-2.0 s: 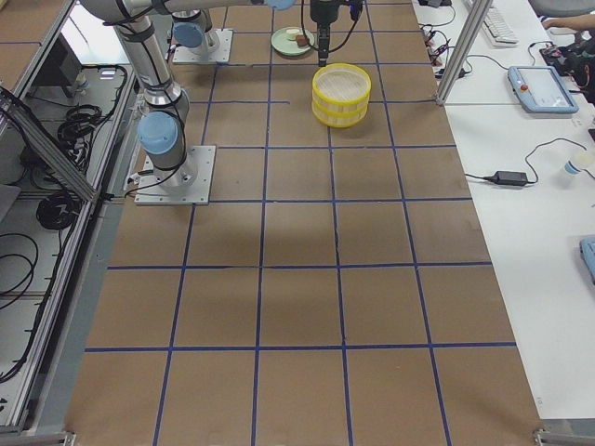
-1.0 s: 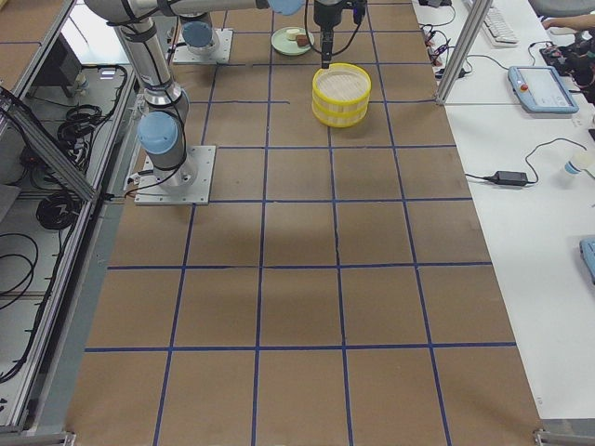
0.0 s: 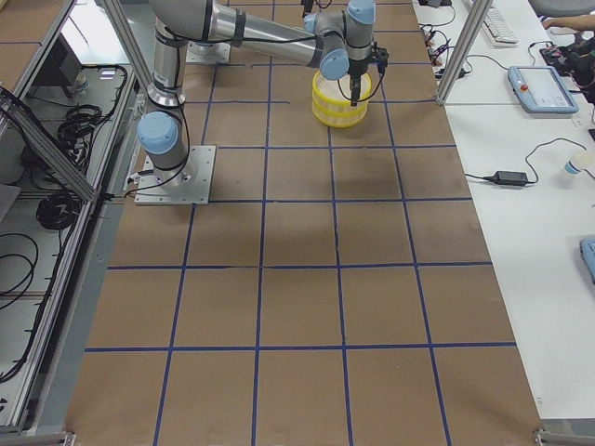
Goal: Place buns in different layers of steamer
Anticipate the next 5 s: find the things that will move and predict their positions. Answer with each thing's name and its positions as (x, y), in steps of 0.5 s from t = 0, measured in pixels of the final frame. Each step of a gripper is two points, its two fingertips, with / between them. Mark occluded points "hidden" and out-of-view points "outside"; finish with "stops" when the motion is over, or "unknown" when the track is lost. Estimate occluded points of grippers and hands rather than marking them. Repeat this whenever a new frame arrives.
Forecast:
yellow steamer layer: (341, 88) (341, 88) (345, 88) (349, 87) (352, 87) (355, 98) (359, 127) (358, 140) (356, 148) stops
white bun: hidden (294, 33) (294, 33) (294, 33) hidden hidden (297, 22) (313, 16) (336, 7) hidden hidden
robot's left gripper: (301, 5)/(302, 17) (297, 17)/(299, 28) (294, 21)/(295, 31) (292, 22)/(294, 32) (291, 24)/(293, 33) (292, 27)/(292, 32) (295, 25)/(295, 25) outside (335, 5)/(335, 6) (352, 63)/(352, 64) (350, 76)/(351, 80)
robot's right gripper: (353, 87)/(353, 105) (353, 93)/(354, 110) (348, 101)/(349, 111) (349, 105)/(349, 107) (351, 100)/(351, 102) (358, 110)/(358, 112) (365, 145)/(365, 147) (364, 166)/(364, 168) stops

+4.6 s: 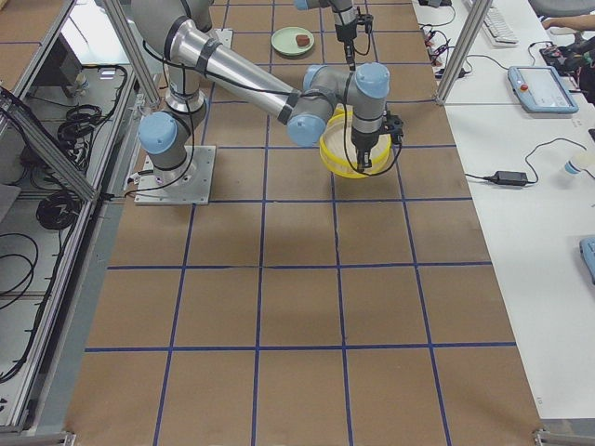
yellow steamer layer: (355, 149) (357, 145) (358, 142) (360, 117) (362, 84) (359, 84) (357, 85) (355, 86) stops
robot's left gripper: (353, 68)/(353, 69) (350, 74)/(351, 79) (347, 45)/(347, 56) (334, 14)/(336, 25) (311, 9)/(314, 20) (299, 21)/(303, 31) (297, 28)/(302, 38) (297, 33)/(300, 40) (302, 34)/(303, 35) (320, 15)/(321, 16) (331, 14)/(331, 15)
robot's right gripper: (361, 168)/(361, 171) (361, 168)/(361, 171) (362, 165)/(362, 167) (361, 134)/(361, 136) (353, 101)/(353, 103) (351, 100)/(351, 102) (349, 101)/(348, 102) (348, 102)/(347, 103) (346, 103)/(345, 105) (343, 104)/(343, 106) (343, 100)/(341, 107)

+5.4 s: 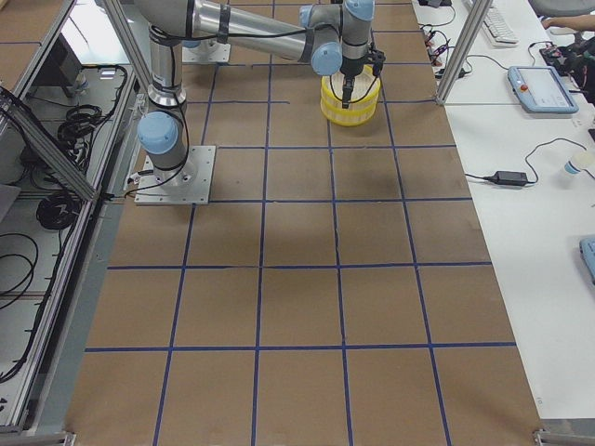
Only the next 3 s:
brown bun: hidden hidden (343, 66) (338, 83) (336, 90) stops
robot's left gripper: (335, 21)/(336, 21) (343, 43)/(343, 44) (342, 62)/(345, 65) (345, 36)/(346, 45) outside outside outside
robot's right gripper: (347, 90)/(345, 107) (335, 60)/(332, 80) (318, 48)/(316, 67) (321, 51)/(322, 68) stops

